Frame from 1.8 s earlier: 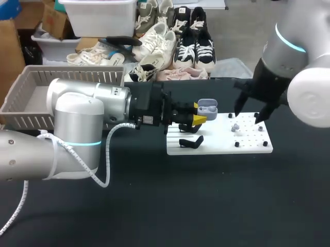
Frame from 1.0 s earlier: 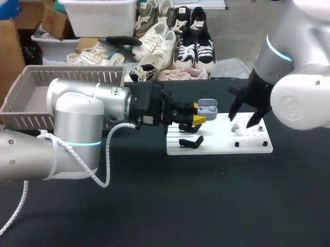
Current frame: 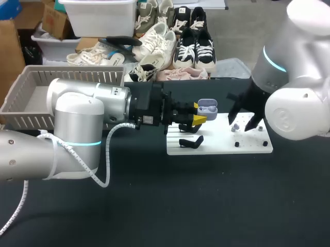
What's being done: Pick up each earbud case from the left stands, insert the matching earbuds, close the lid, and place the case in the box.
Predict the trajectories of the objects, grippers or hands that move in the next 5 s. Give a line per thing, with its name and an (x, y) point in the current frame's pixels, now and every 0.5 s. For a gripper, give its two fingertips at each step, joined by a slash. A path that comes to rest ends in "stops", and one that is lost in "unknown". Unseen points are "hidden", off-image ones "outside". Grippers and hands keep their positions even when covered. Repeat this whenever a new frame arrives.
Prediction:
lavender earbud: (236, 127) (236, 127) (236, 127) (236, 127) (236, 127) (237, 123) (248, 117) (250, 109) (252, 101) (256, 86) (244, 83)
robot's right gripper: (233, 124)/(246, 129) (231, 126)/(243, 130) (232, 126)/(242, 130) (234, 127)/(241, 130) (235, 127)/(239, 129) (236, 123)/(240, 125) (247, 117)/(251, 119) (251, 113)/(256, 114) (251, 110)/(256, 111) (255, 85)/(260, 85) (240, 83)/(246, 81)

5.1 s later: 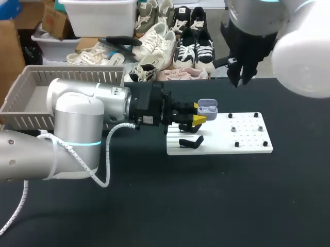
lavender earbud: (240, 83) (211, 88) (204, 94) (203, 96) (203, 98) (203, 100) (204, 102) (205, 104) (204, 104) (204, 105) (204, 107)
robot's right gripper: (236, 83)/(242, 81) (208, 89)/(214, 88) (201, 95)/(207, 94) (201, 95)/(207, 94) (196, 101)/(202, 100) (197, 101)/(203, 100) (201, 102)/(207, 101) (201, 103)/(207, 102) (201, 103)/(206, 103) (201, 106)/(207, 105) (201, 106)/(206, 105)

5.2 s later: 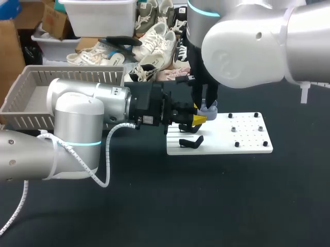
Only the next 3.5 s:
lavender earbud case: (207, 110) (207, 110) (207, 110) (207, 110) (207, 111) (206, 111) (189, 103) (148, 83)
robot's left gripper: (205, 111)/(205, 118) (205, 111)/(205, 118) (205, 111)/(205, 118) (205, 111)/(205, 118) (205, 111)/(205, 118) (205, 111)/(205, 118) (190, 103)/(191, 109) (133, 80)/(136, 86)
robot's right gripper: (201, 107)/(206, 106) (197, 107)/(209, 105) (204, 93)/(237, 92) (211, 95)/(244, 97) (212, 102)/(245, 104) (216, 91)/(250, 97) (226, 87)/(262, 96) (228, 88)/(264, 98)

